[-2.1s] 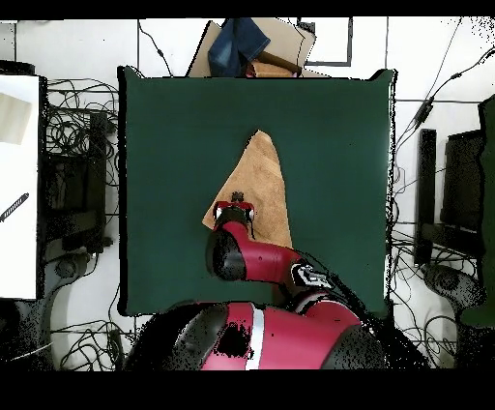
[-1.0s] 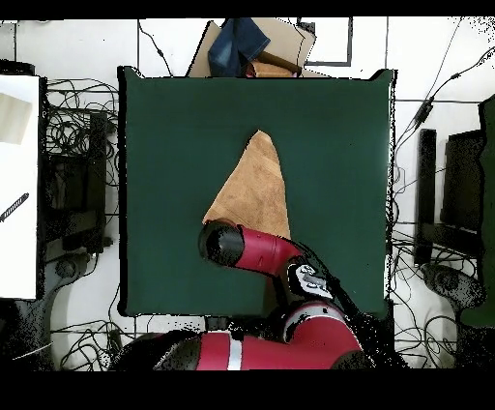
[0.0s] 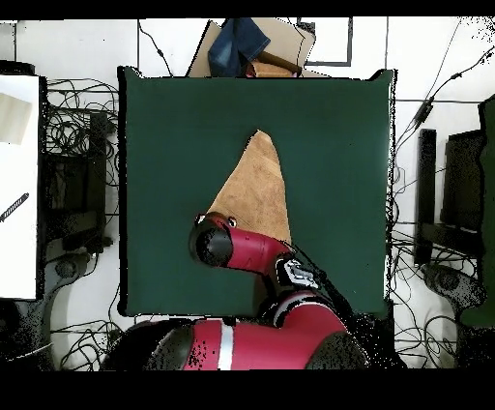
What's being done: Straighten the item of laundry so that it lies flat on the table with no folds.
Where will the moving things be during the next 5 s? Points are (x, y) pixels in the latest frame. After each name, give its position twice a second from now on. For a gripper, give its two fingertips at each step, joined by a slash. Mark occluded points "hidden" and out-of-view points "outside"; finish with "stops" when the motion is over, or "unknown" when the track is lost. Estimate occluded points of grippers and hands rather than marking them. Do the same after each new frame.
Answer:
tan towel: (254, 207) (254, 207) (254, 207) (254, 207) (254, 207) (254, 207) (250, 204) (244, 199) (239, 195) (240, 195) (227, 196)
gripper: (211, 215)/(225, 216) (204, 219)/(217, 219) (204, 218)/(218, 219) (204, 217)/(218, 218) (212, 217)/(214, 217) (213, 217)/(213, 217) (210, 214)/(210, 214) (196, 201)/(196, 201) (196, 199)/(196, 199) (197, 194)/(197, 194) (186, 189)/(186, 189)

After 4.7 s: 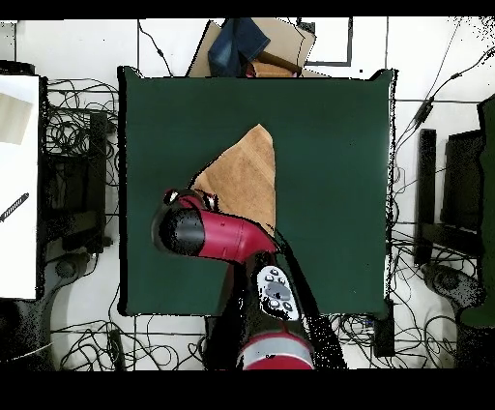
tan towel: (238, 195) (219, 197) (200, 200) (192, 201) stops
gripper: (195, 190)/(195, 190) (171, 194)/(171, 194) (138, 206)/(138, 206) (137, 204)/(140, 204) (145, 189)/(160, 193) (152, 182)/(167, 187) (161, 180)/(176, 184) (186, 168)/(201, 172) (195, 166)/(210, 171) (195, 166)/(210, 169) (206, 153)/(220, 156)

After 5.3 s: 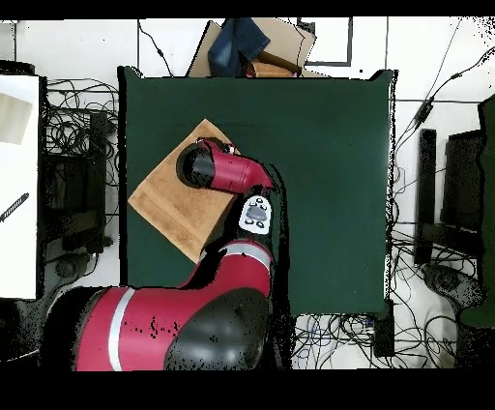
tan towel: (195, 193) (200, 179) (204, 166) stops
gripper: (217, 138)/(231, 140) (222, 119)/(236, 121) (229, 109)/(243, 111) (230, 108)/(244, 109) (229, 119)/(244, 120) (231, 115)/(246, 117) (228, 118)/(243, 121) (226, 133)/(241, 136) (221, 142)/(236, 145) (210, 151)/(225, 154) (205, 153)/(219, 156)

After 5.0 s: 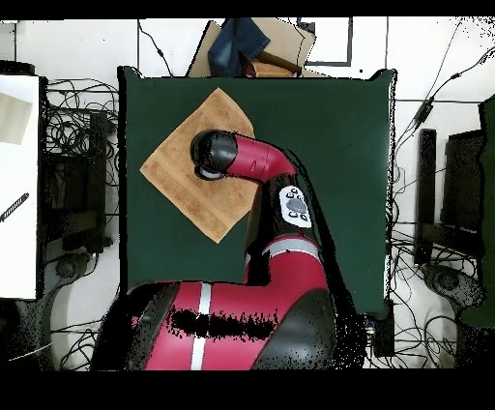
gripper: (206, 152)/(220, 155) (205, 154)/(219, 157) (205, 153)/(219, 156) (205, 153)/(219, 156) (204, 154)/(218, 158) (202, 157)/(216, 162) (192, 167)/(206, 172) (182, 177)/(195, 183) (162, 187)/(176, 192) (163, 186)/(177, 189) (169, 169)/(182, 171)

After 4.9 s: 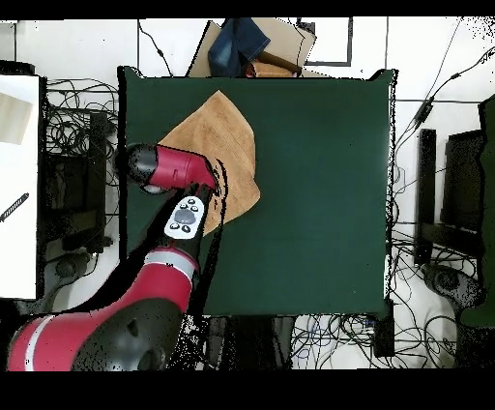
tan towel: (206, 163) (221, 138) (230, 133) (231, 133) (232, 140) (230, 145) (225, 147) (212, 153) (209, 156) (209, 156) (204, 160)
gripper: (169, 169)/(182, 171) (200, 126)/(200, 126) (211, 115)/(211, 115) (209, 118)/(209, 118) (200, 135)/(200, 135) (194, 145)/(194, 145) (190, 154)/(190, 154) (173, 168)/(173, 168) (172, 175)/(173, 175) (173, 177)/(173, 177) (167, 182)/(167, 182)

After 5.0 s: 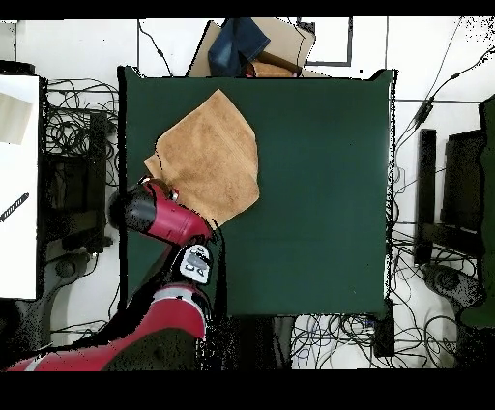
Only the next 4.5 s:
tan towel: (204, 160) (193, 171) (194, 173) (200, 170) (194, 175) (193, 177) (192, 180) (181, 193) (175, 201) (174, 202)
gripper: (167, 183)/(167, 183) (153, 195)/(153, 195) (162, 198)/(162, 198) (172, 196)/(172, 196) (159, 206)/(159, 206) (159, 204)/(159, 204) (160, 209)/(160, 209) (146, 224)/(146, 224) (146, 229)/(149, 231) (153, 217)/(166, 225)

